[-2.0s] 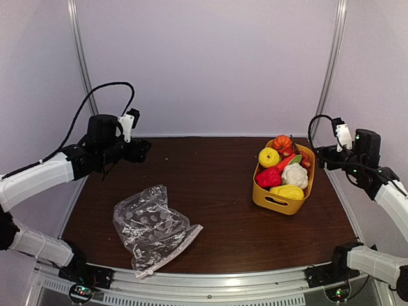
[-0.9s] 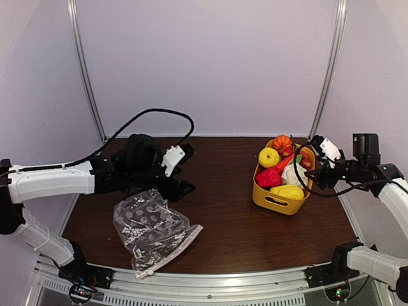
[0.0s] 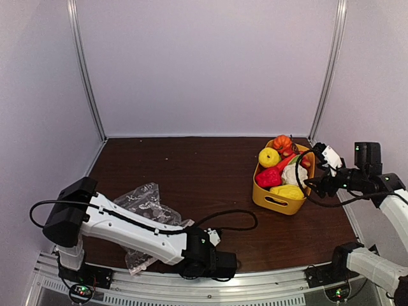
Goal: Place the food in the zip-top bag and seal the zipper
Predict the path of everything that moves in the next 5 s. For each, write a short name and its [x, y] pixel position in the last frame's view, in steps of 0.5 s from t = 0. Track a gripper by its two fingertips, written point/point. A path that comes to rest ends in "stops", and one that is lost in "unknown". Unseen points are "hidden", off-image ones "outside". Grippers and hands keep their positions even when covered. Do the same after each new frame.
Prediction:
clear zip-top bag: [148, 227] [147, 227] [145, 226] [144, 224] [176, 210] [209, 188] [209, 183] [221, 179] [225, 172] [233, 164] [234, 162]
robot's left gripper: [178, 234]/[188, 251] [180, 231]/[193, 250] [171, 229]/[183, 245] [174, 231]/[174, 231] [199, 186]/[199, 186] [220, 158]/[220, 158] [221, 151]/[222, 151] [220, 150]/[221, 150] [214, 153]/[220, 152] [222, 155]/[243, 151] [228, 158]/[233, 157]
robot's right gripper: [304, 182]/[317, 166] [303, 182]/[316, 166] [303, 182]/[315, 167] [301, 180]/[312, 166] [285, 163]/[295, 152] [240, 164]/[248, 157] [231, 154]/[239, 150] [227, 153]/[233, 150] [241, 144]/[241, 144] [241, 144]/[241, 144] [243, 142]/[243, 142]

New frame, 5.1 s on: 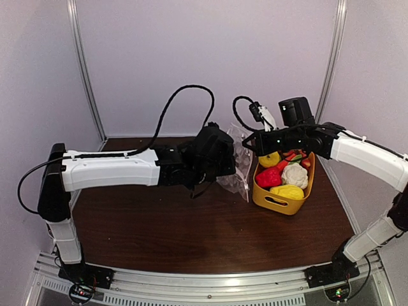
clear zip-top bag: [235, 162] [225, 160] [220, 159] [212, 161] [216, 162] [220, 164] [220, 166] [221, 167] [224, 167] [216, 171] [222, 174]
yellow apple: [269, 157] [269, 157] [269, 157] [269, 157] [269, 157] [269, 157] [268, 158] [266, 144] [239, 158] [242, 153] [216, 199]
robot's left gripper: [227, 159]/[227, 159] [215, 151]/[216, 151] [217, 153]/[217, 153] [207, 155]/[208, 155] [209, 155]/[209, 155] [213, 159]/[213, 159] [214, 160]/[214, 161] [218, 162]/[218, 162] [228, 159]/[228, 159] [228, 153]/[229, 153] [229, 153]/[229, 153]
robot's right gripper: [244, 143]/[244, 143] [251, 142]/[251, 142] [241, 150]/[249, 146] [264, 136]/[281, 128] [259, 149]/[277, 142] [261, 157]/[278, 150] [265, 160]/[276, 155] [271, 137]/[279, 131] [240, 158]/[245, 151] [243, 150]/[251, 143] [239, 145]/[251, 132]

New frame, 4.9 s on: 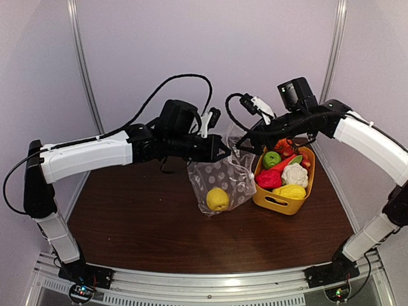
clear zip-top bag: [222, 174] [220, 175] [219, 175] [218, 175] [218, 175] [217, 176] [217, 177] [216, 178] [216, 188] stops
yellow apple: [217, 200] [210, 195] [209, 194] [209, 194] [209, 194] [207, 195] [205, 196] [203, 198] [205, 212] stops
red bell pepper: [268, 179] [268, 179] [268, 179] [269, 178] [272, 168] [264, 162] [254, 158] [245, 155] [239, 153] [242, 160] [233, 172]
robot's left gripper: [229, 153]/[230, 153] [225, 158]/[225, 158] [223, 160]/[223, 160] [222, 161]/[222, 161] [222, 162]/[222, 162] [224, 164]/[224, 164] [225, 165]/[226, 165] [225, 159]/[226, 159] [230, 161]/[231, 161] stops
robot's right gripper: [237, 146]/[250, 133] [282, 137]/[294, 129] [279, 173]/[288, 162] [269, 182]/[276, 173] [275, 168]/[282, 159] [262, 172]/[265, 159] [243, 161]/[248, 153] [245, 157]/[255, 148] [238, 154]/[249, 147] [233, 157]/[248, 146] [253, 148]/[268, 131]

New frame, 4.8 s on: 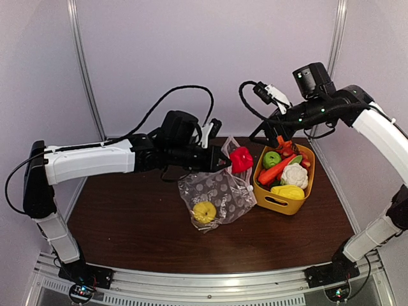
clear zip-top bag: [218, 188] [217, 188] [222, 183] [213, 161] [212, 163] [215, 172] stops
yellow apple: [204, 212] [201, 214] [208, 209] [197, 185] stops
red bell pepper: [241, 160] [214, 197] [219, 191] [206, 170] [209, 172] [213, 176] stops
oblong yellow vegetable: [288, 193] [288, 193] [288, 193] [288, 193] [288, 193] [288, 193] [284, 192] [278, 191] [274, 190] [276, 167] [257, 173]
robot's left gripper: [230, 163]/[230, 163] [231, 164]/[231, 164] [225, 159]/[225, 159] [210, 127]/[210, 127] [212, 146]/[212, 146] [215, 162]/[216, 162] [216, 165]/[217, 165] [217, 166]/[218, 166] [219, 167]/[219, 167] [219, 166]/[220, 166] [228, 161]/[228, 161]
robot's right gripper: [250, 139]/[265, 125] [243, 173]/[255, 162] [253, 149]/[253, 149] [247, 132]/[254, 127] [288, 152]/[302, 142] [296, 179]/[305, 169] [293, 191]/[301, 182] [288, 198]/[295, 189] [280, 199]/[285, 193] [287, 174]/[291, 169] [269, 182]/[271, 177]

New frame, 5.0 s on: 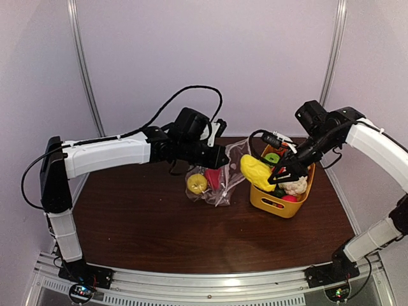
clear zip-top bag: [217, 175] [217, 175] [218, 176] [211, 159] [206, 168] [207, 177] [209, 181] [210, 181] [210, 180] [210, 175] [211, 173]
yellow apple: [197, 184] [197, 189] [197, 194] [199, 192] [188, 188] [184, 187] [185, 188] [186, 189] [187, 190] [189, 191] [193, 194]
red bell pepper: [214, 178] [213, 180] [212, 183] [205, 173] [198, 174] [198, 177] [201, 179] stops
oblong yellow vegetable: [258, 173] [243, 182] [227, 190] [212, 183] [201, 190] [197, 193] [199, 195] [201, 196] [201, 195] [205, 192] [209, 192]
small orange pumpkin: [283, 146] [283, 146] [283, 146] [283, 146] [283, 146] [283, 146] [283, 146] [282, 146] [281, 128] [248, 145] [225, 158]
robot's left gripper: [227, 161]/[228, 161] [231, 161]/[231, 161] [240, 164]/[240, 164] [207, 130]/[208, 130] [194, 133]/[195, 134] [212, 164]/[212, 164] [212, 165]/[212, 165] [212, 165]/[212, 166] [213, 165]/[213, 166] [212, 156]/[212, 156] [213, 151]/[213, 151]
robot's right gripper: [271, 182]/[272, 177] [257, 177]/[261, 176] [253, 167]/[263, 166] [290, 142]/[299, 138] [296, 162]/[307, 155] [289, 144]/[301, 138] [277, 141]/[289, 136] [281, 147]/[289, 142] [286, 122]/[294, 118] [253, 136]/[258, 129] [230, 154]/[235, 147]

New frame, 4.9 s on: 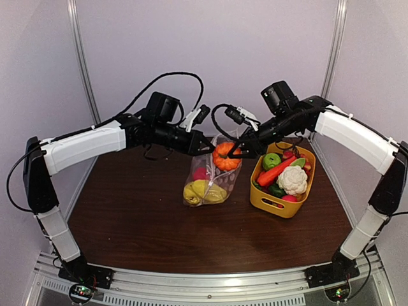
clear zip-top bag: [212, 173] [209, 174] [205, 172] [203, 171] [203, 173] [203, 173] stops
yellow apple: [193, 193] [190, 198] [188, 200] stops
red bell pepper: [202, 178] [197, 181] [192, 181] stops
small orange pumpkin: [227, 156] [214, 168] [206, 172] [206, 173] [208, 177] [209, 178] stops
round green fruit: [272, 162] [272, 162] [272, 162] [272, 162] [272, 162] [272, 162] [275, 153] [262, 147] [233, 145] [220, 143] [219, 149]
robot's left gripper: [214, 150]/[214, 150] [212, 150]/[212, 150] [204, 146]/[204, 146] [200, 147]/[200, 147] [199, 149]/[199, 149] [200, 150]/[200, 150] [200, 150]/[200, 150] [202, 153]/[202, 153] stops
robot's right gripper: [230, 155]/[234, 149] [232, 149]/[240, 142] [241, 138]/[251, 129] [272, 159]/[286, 147] [267, 162]/[280, 151] [265, 164]/[277, 154] [271, 155]/[281, 145] [263, 146]/[273, 137] [233, 132]/[236, 122] [221, 141]/[227, 132] [214, 151]/[223, 139]

